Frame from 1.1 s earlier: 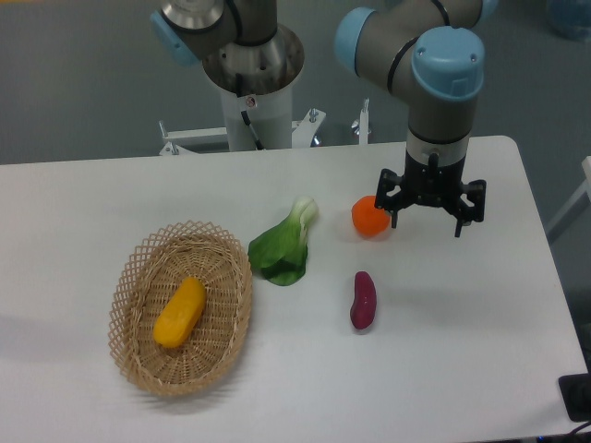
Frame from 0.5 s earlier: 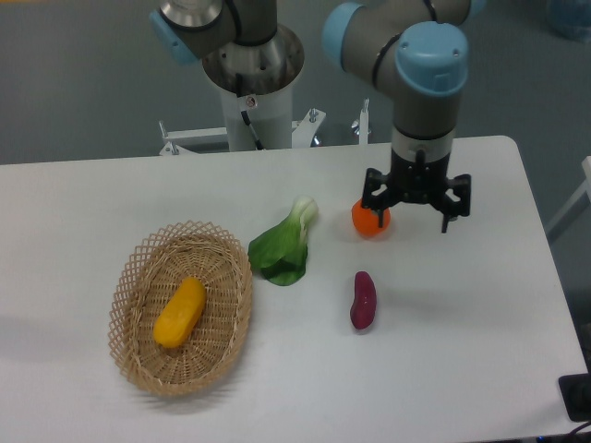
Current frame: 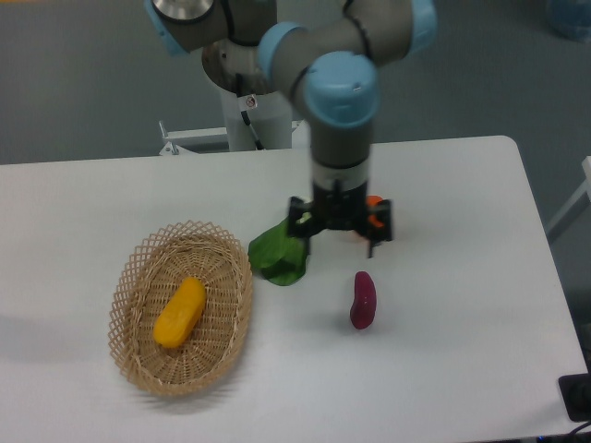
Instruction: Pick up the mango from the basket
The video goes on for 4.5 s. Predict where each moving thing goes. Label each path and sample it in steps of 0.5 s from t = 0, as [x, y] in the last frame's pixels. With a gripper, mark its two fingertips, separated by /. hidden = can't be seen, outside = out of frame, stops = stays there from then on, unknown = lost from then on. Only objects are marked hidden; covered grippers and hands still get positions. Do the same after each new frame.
yellow mango: [179, 312] [179, 312] [179, 312] [179, 312] [179, 312] [178, 313] [210, 304] [330, 269] [451, 205] [498, 176]
gripper: [368, 254]/[311, 251] [262, 276]/[208, 269] [213, 312]/[163, 300] [198, 319]/[150, 305] [193, 324]/[147, 310] [184, 325]/[161, 318] [192, 320]/[172, 315] [326, 282]/[301, 278] [479, 201]/[453, 198] [516, 175]/[490, 174]

